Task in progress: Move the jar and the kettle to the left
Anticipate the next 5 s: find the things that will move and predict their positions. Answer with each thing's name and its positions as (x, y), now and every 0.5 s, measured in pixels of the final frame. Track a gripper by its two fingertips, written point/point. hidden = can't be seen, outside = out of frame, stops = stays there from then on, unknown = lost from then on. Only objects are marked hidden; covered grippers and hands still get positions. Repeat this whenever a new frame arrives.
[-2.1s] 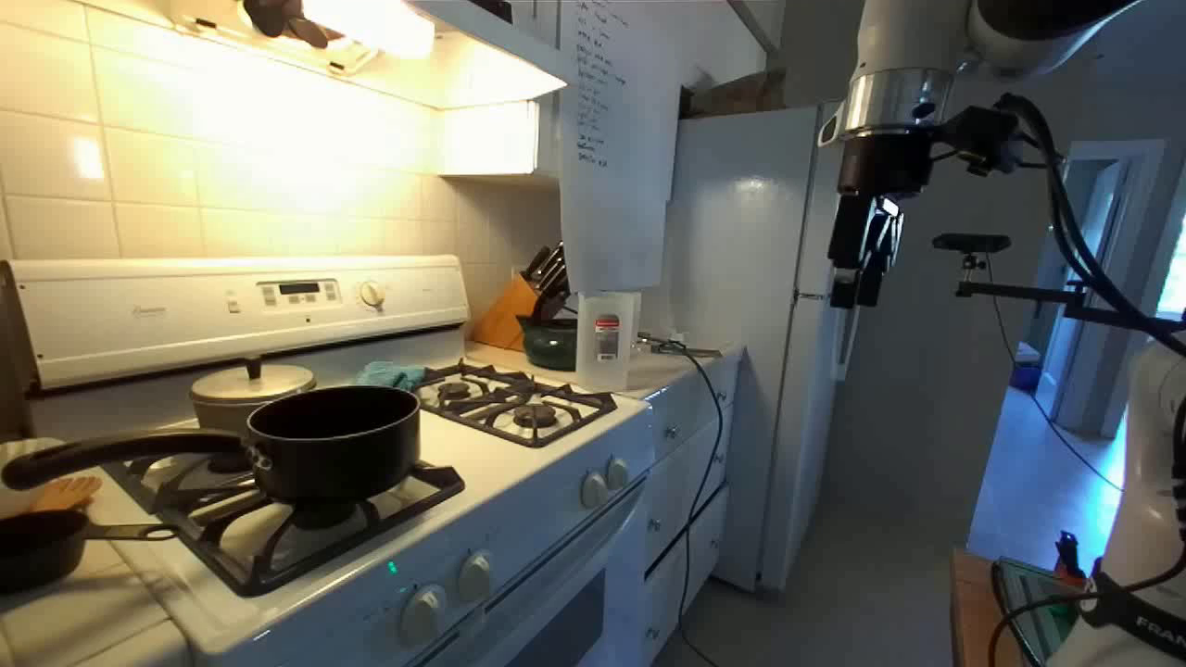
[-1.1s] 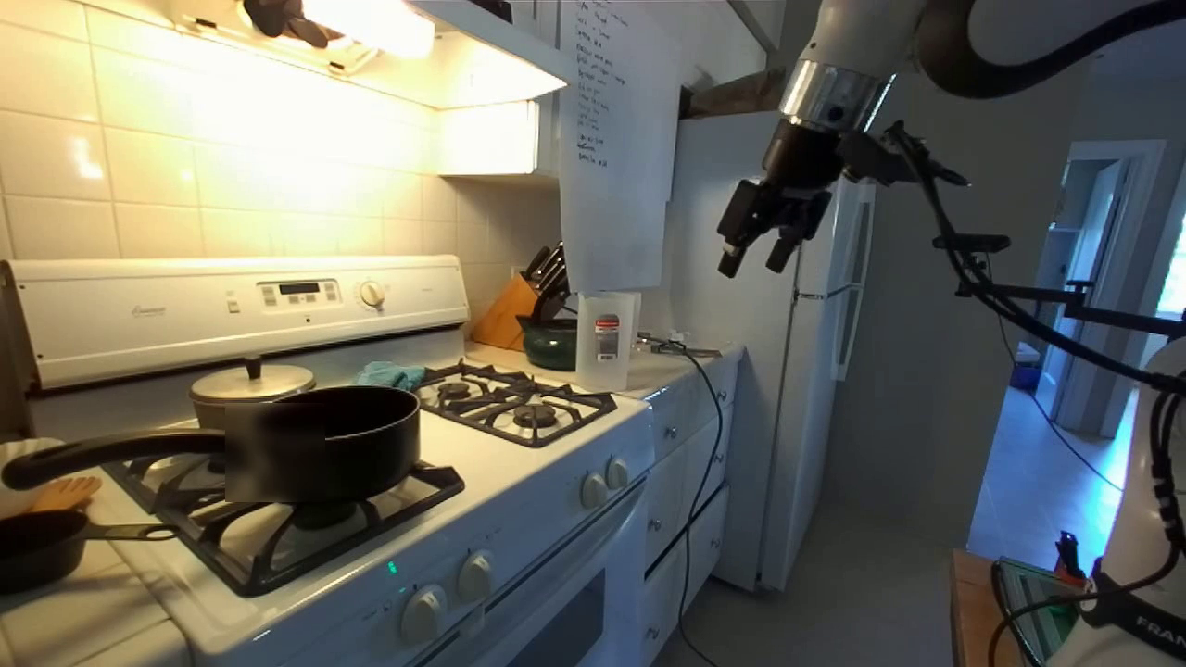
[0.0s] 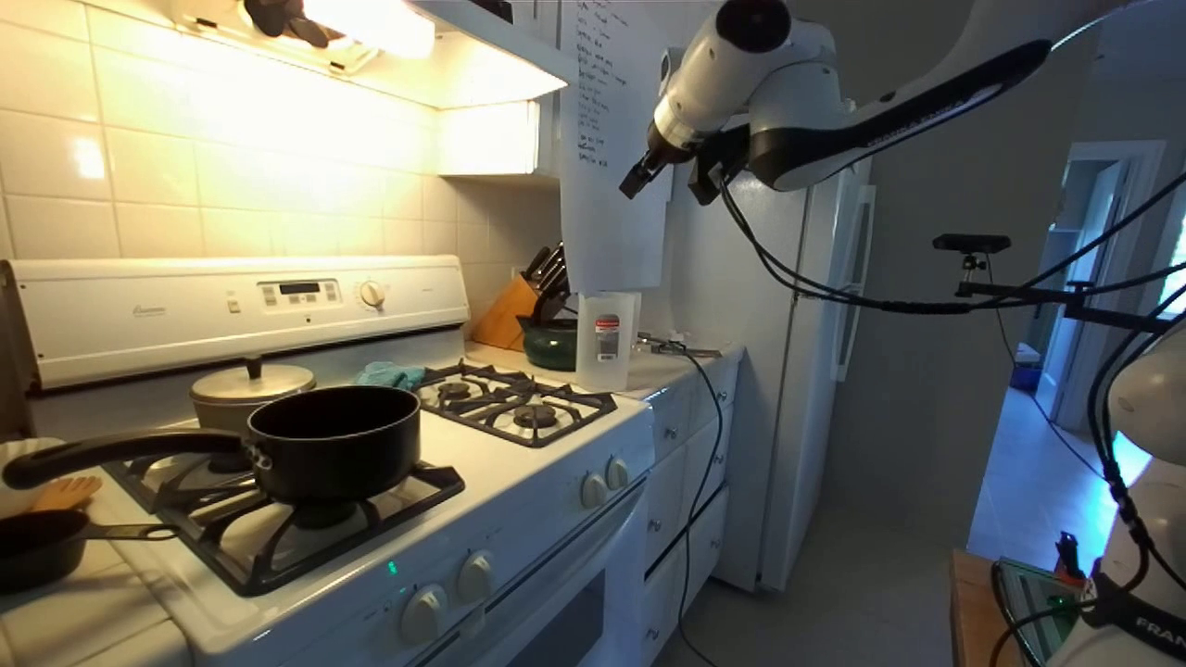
gripper: (660, 159)/(627, 192) (653, 160)/(621, 193) (620, 187)/(594, 227) (625, 192)/(606, 229) (596, 222)/(580, 256) (592, 225)/(578, 259) (571, 250)/(561, 283) (569, 255)/(558, 286) (564, 269)/(551, 297) (588, 272)/(571, 299) (580, 270)/(562, 297)

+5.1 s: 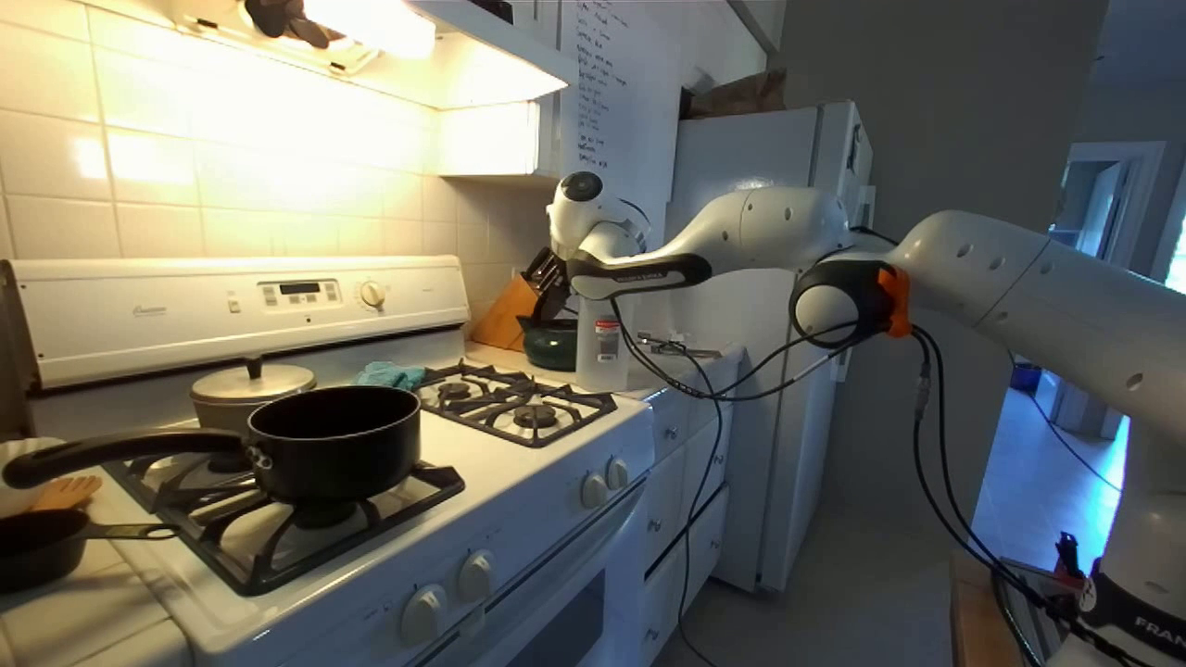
gripper: (576, 269)/(559, 298) (566, 271)/(551, 300) (559, 274)/(545, 303) (583, 280)/(565, 305) (608, 280)/(584, 302) (612, 279)/(586, 298) (612, 279)/(581, 291) (618, 280)/(584, 284) (596, 257)/(562, 260) (573, 242)/(538, 244) (575, 248)/(539, 253)

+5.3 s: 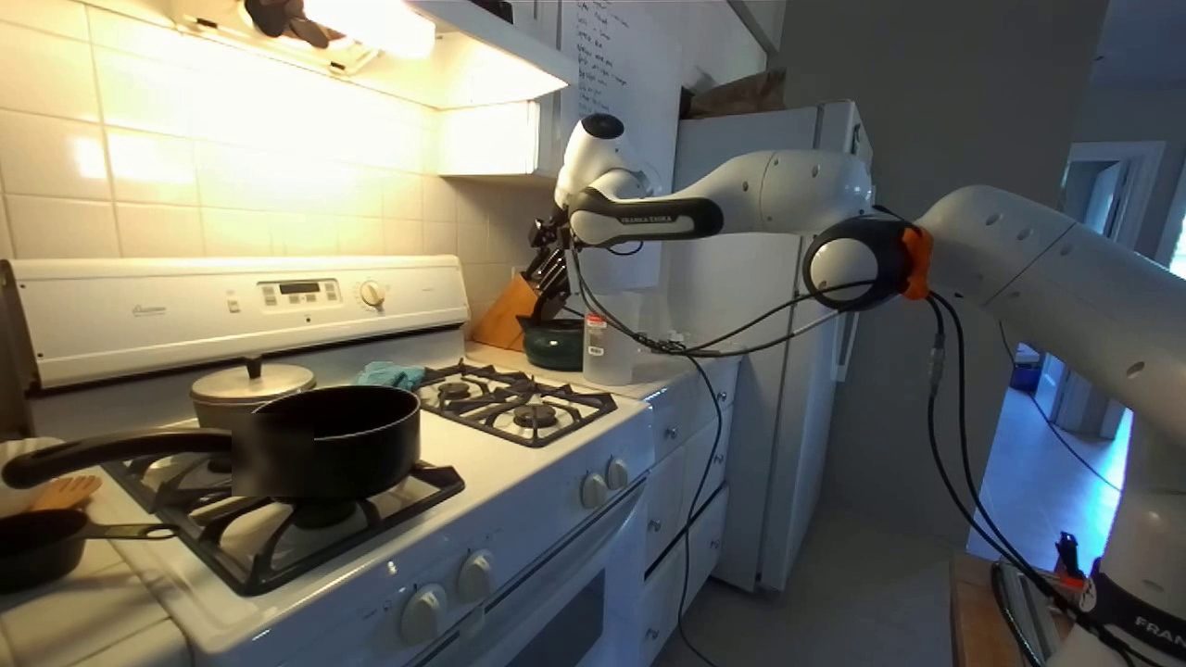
translucent plastic jar with red label: (612, 339) (612, 339) (612, 339) (612, 339) (613, 339) (600, 336) (565, 315) (497, 287) (471, 299) (467, 330) (462, 361)
gripper: (577, 248)/(541, 252) (584, 261)/(547, 264) (598, 277)/(560, 281) (614, 295)/(577, 298) (607, 314)/(590, 314) (579, 308)/(577, 308) (535, 289)/(533, 289) (468, 254)/(465, 255) (416, 251)/(414, 251) (370, 272)/(368, 272) (436, 326)/(434, 326)

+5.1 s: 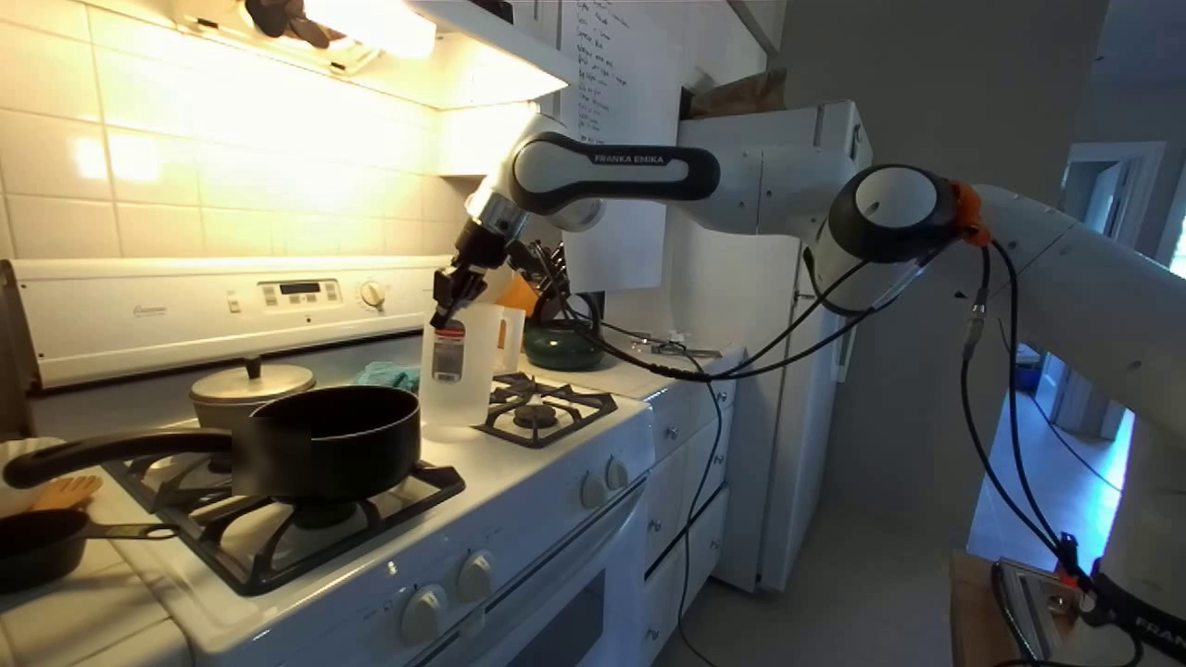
translucent plastic jar with red label: (461, 365) (448, 368) (434, 370) (421, 372) stops
gripper: (440, 328)/(438, 329) (431, 335)/(429, 335) (417, 343)/(416, 344) (410, 347)/(409, 350) (421, 318)/(413, 332) (454, 263)/(430, 269) (516, 254)/(486, 254) (576, 289)/(544, 286) (623, 324)/(590, 320) (628, 308)/(595, 316) (623, 309)/(589, 318)

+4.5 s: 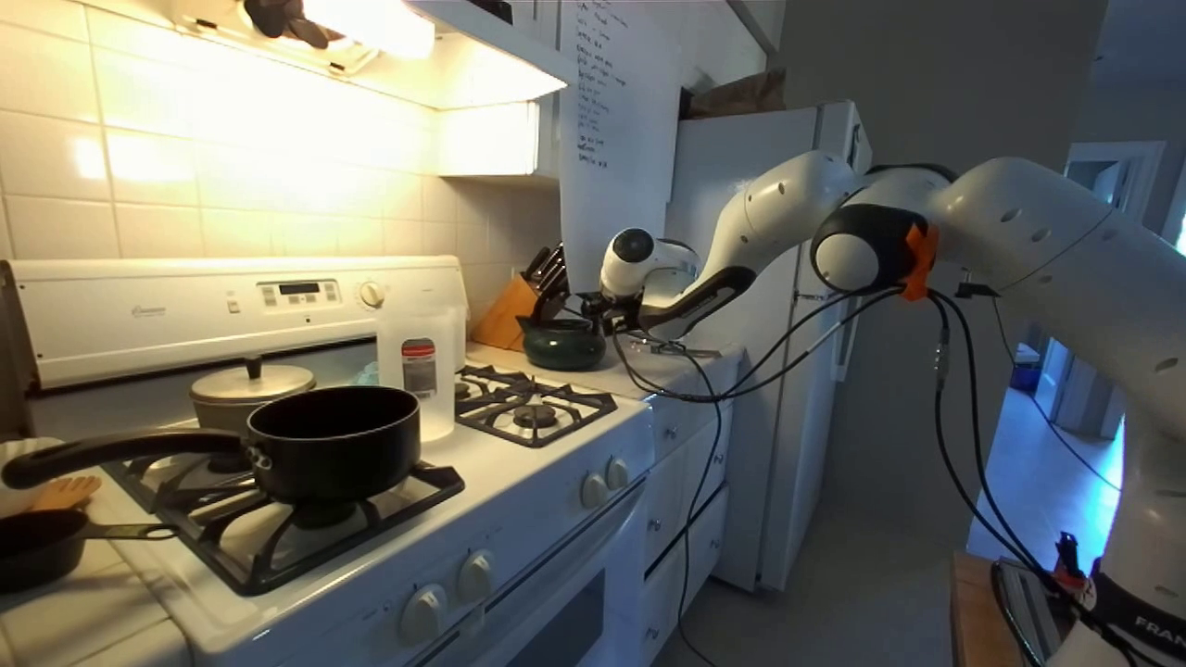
dark green kettle: (561, 333) (561, 333) (561, 333) (561, 333) (561, 333) (561, 333) (564, 333) (556, 333) (542, 328) (527, 319) (511, 309)
gripper: (627, 308)/(593, 316) (623, 308)/(589, 318) (625, 290)/(595, 303) (612, 299)/(583, 314) (615, 292)/(586, 306) (601, 300)/(586, 308) (598, 303)/(590, 308) (591, 303)/(583, 308) (570, 303)/(561, 308) (554, 295)/(546, 299) (542, 271)/(533, 275)

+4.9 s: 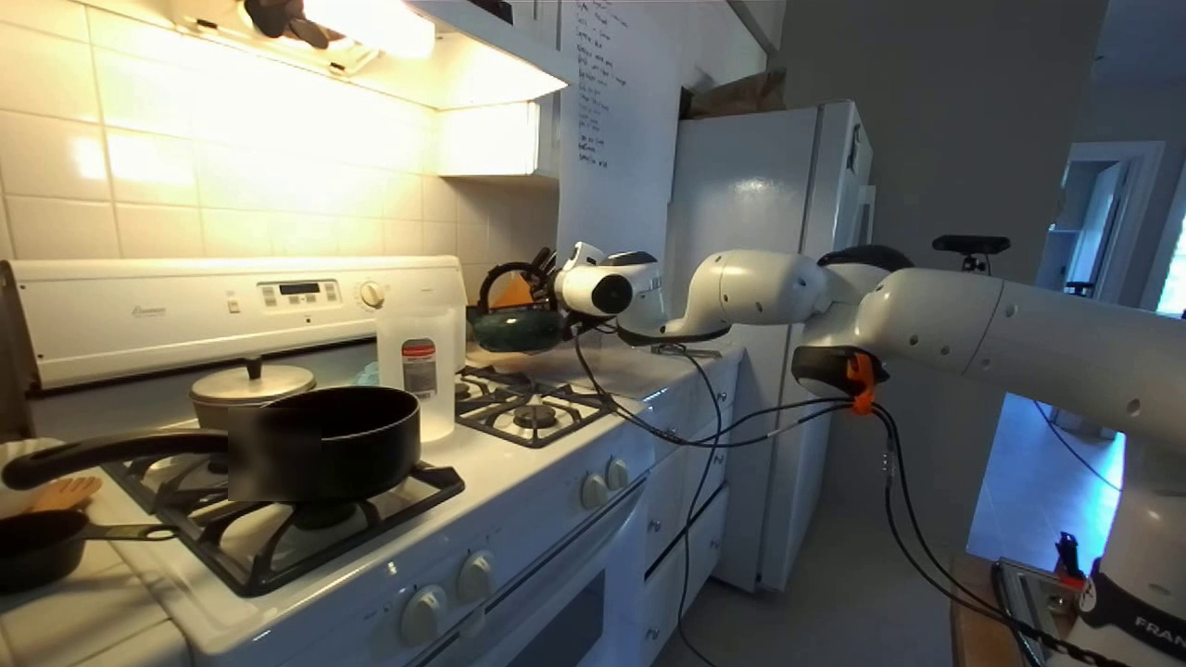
dark green kettle: (515, 313) (501, 309) (489, 320) (483, 325) (481, 333) (474, 337) (477, 340) (483, 343) (490, 344) stops
gripper: (547, 279)/(537, 283) (530, 272)/(520, 277) (517, 284)/(507, 288) (507, 289)/(497, 293) (506, 297)/(496, 302) (498, 296)/(488, 301) (495, 298)/(485, 303) (503, 289)/(482, 298) (523, 296)/(488, 300) (535, 295)/(502, 294) (571, 254)/(538, 251)

